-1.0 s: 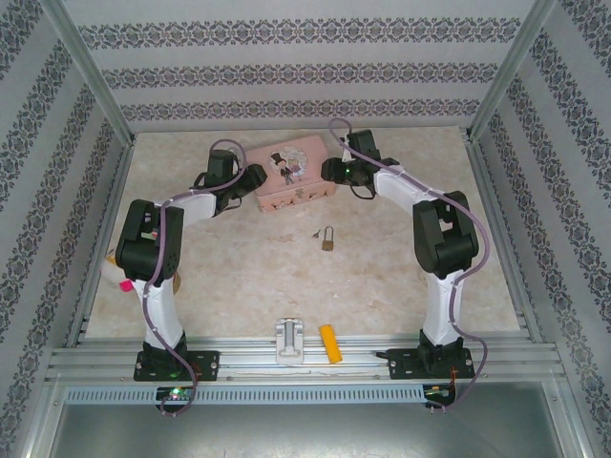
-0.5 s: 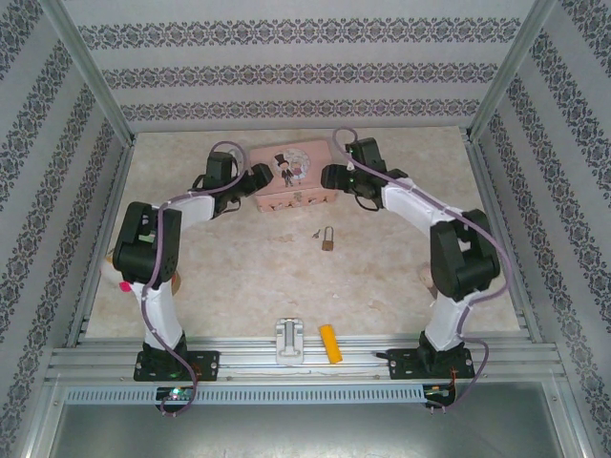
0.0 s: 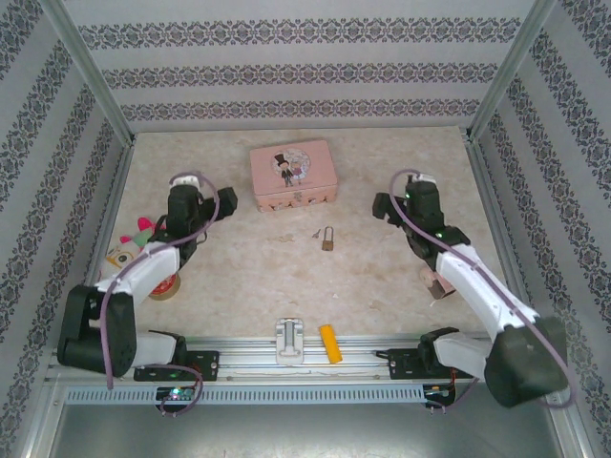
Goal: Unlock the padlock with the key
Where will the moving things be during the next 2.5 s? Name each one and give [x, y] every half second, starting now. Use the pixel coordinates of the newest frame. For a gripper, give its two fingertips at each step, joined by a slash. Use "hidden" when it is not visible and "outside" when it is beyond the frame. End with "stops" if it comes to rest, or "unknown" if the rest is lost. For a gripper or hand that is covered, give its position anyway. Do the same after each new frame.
robot's left gripper: [198, 200]/[228, 192] [170, 220]/[205, 218] [183, 217]/[217, 219] [187, 210]/[218, 214] stops
robot's right gripper: [382, 199]/[415, 207] [415, 219]/[450, 229] [409, 224]/[445, 228] [401, 216]/[435, 219] [400, 206]/[433, 208] [389, 208]/[419, 205]

